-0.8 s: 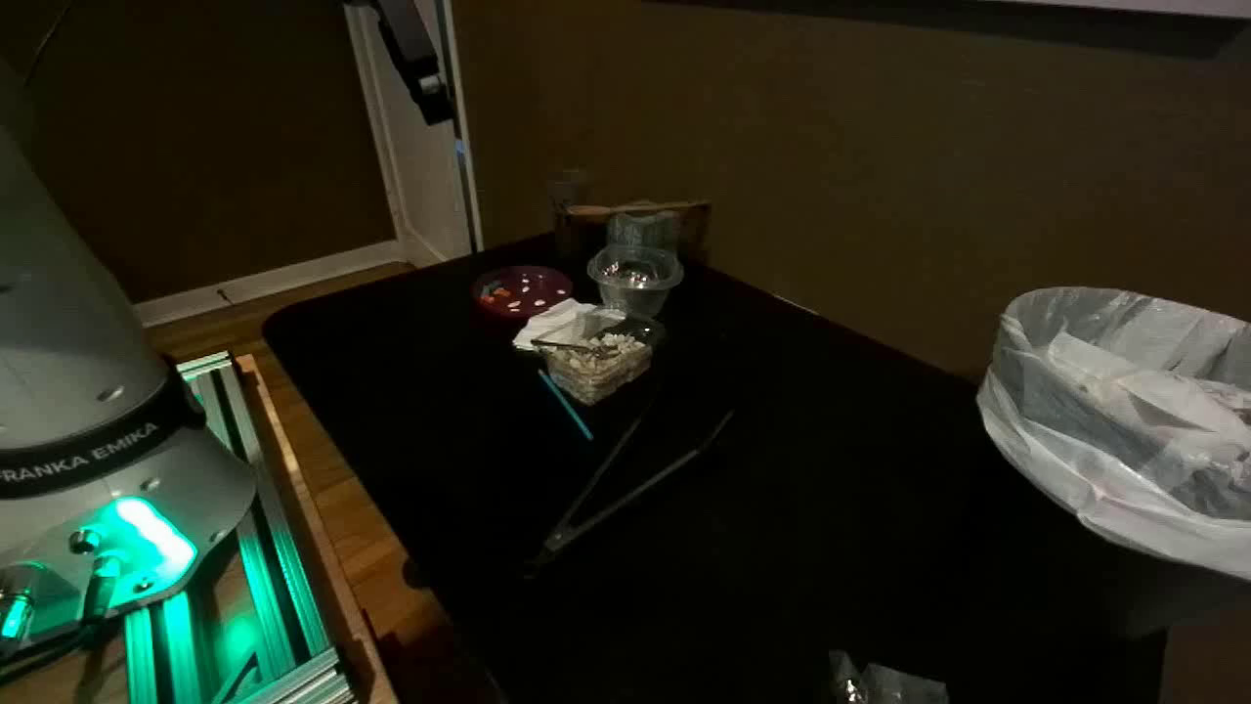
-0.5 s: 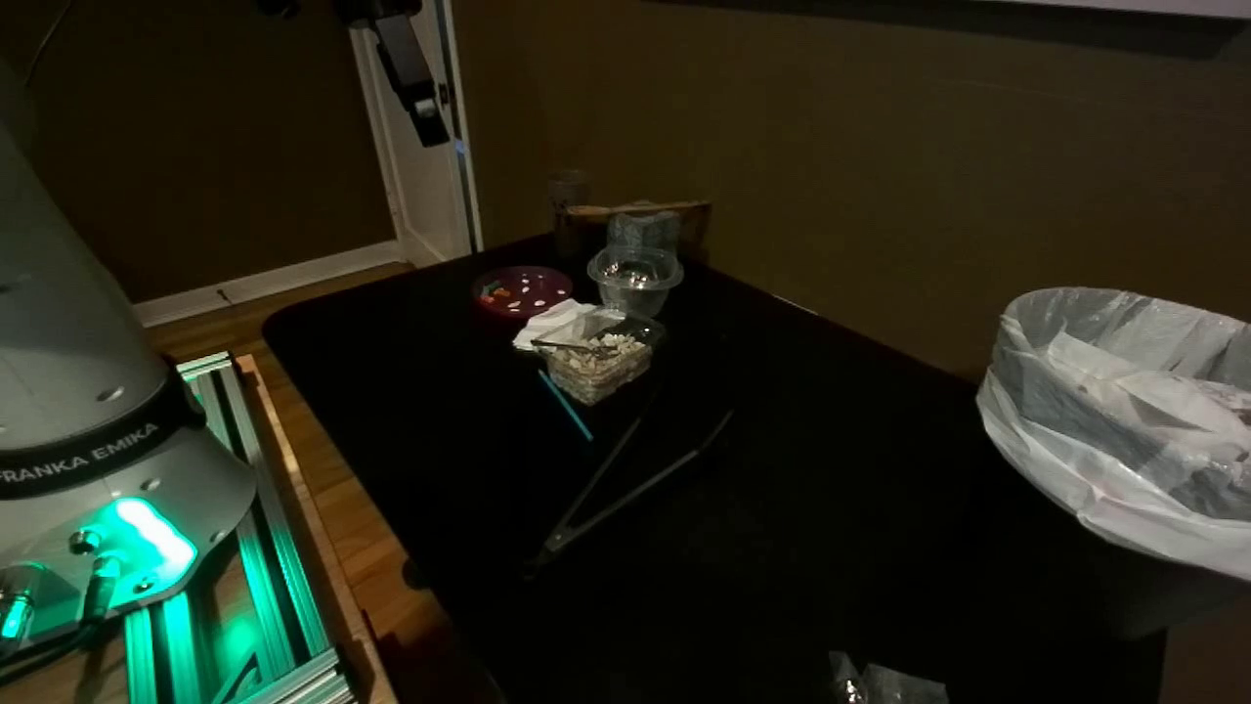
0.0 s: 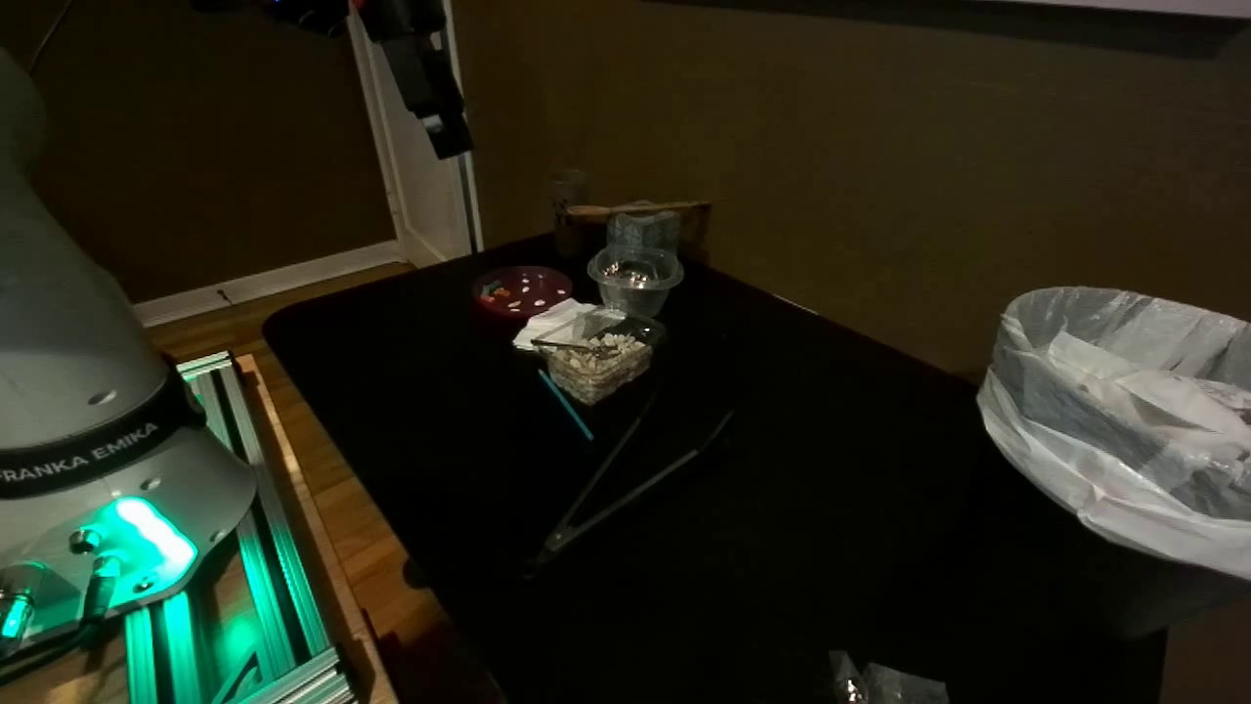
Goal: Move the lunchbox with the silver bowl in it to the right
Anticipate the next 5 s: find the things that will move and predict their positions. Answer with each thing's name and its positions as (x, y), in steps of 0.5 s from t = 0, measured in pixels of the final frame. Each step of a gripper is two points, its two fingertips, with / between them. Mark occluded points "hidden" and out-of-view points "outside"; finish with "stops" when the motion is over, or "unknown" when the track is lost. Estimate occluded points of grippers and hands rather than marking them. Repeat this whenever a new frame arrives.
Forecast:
gripper: (455, 155)/(468, 151) (471, 210)/(498, 199) (489, 226)/(511, 211) (518, 226)/(541, 199) (521, 256)/(547, 228) (532, 235)/(546, 206) (558, 247)/(565, 219) (599, 270)/(600, 242) (621, 280)/(621, 266) (623, 290)/(624, 280) (624, 283)/(625, 281)

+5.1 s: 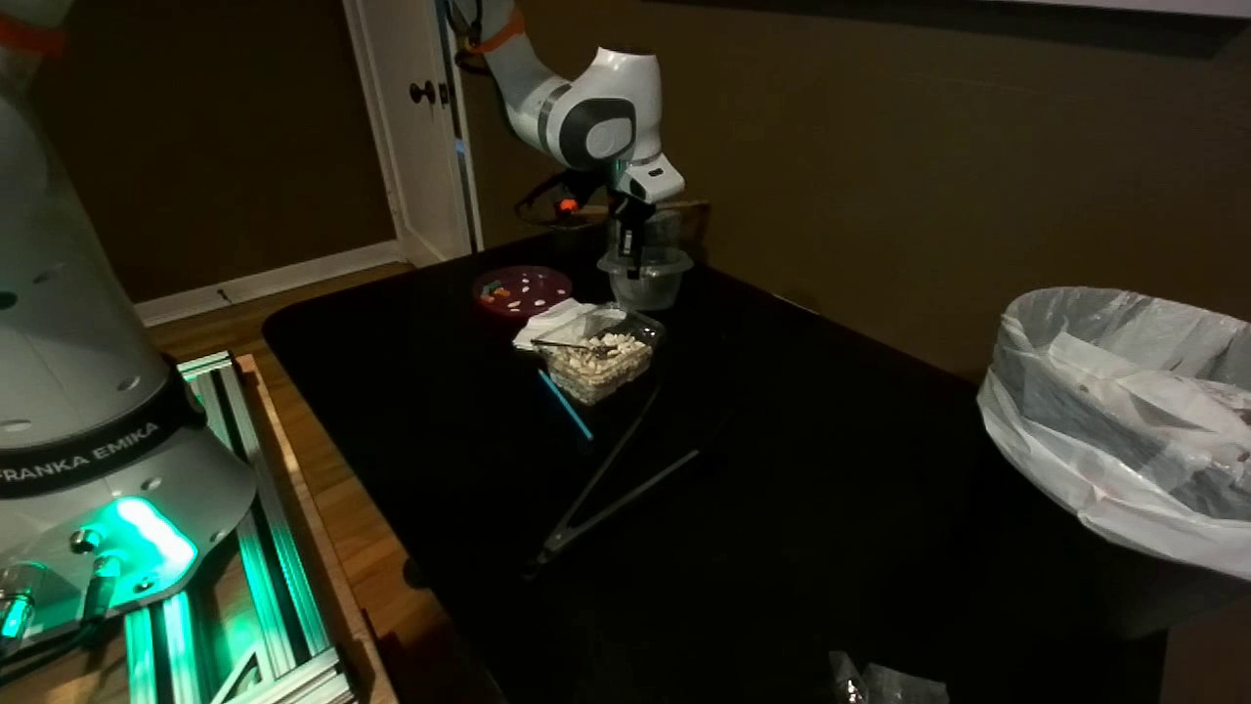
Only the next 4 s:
clear plastic lunchbox with silver bowl: (645, 276) (714, 262) (727, 262) (789, 298) (851, 334) (860, 364) (848, 362) (856, 384) (859, 388)
gripper: (633, 277)/(634, 275) (691, 258)/(693, 257) (701, 259)/(702, 257) (798, 285)/(800, 283) (822, 311)/(825, 309) (803, 336)/(807, 335) (792, 336)/(796, 335) (800, 358)/(806, 356) (798, 332)/(839, 321)

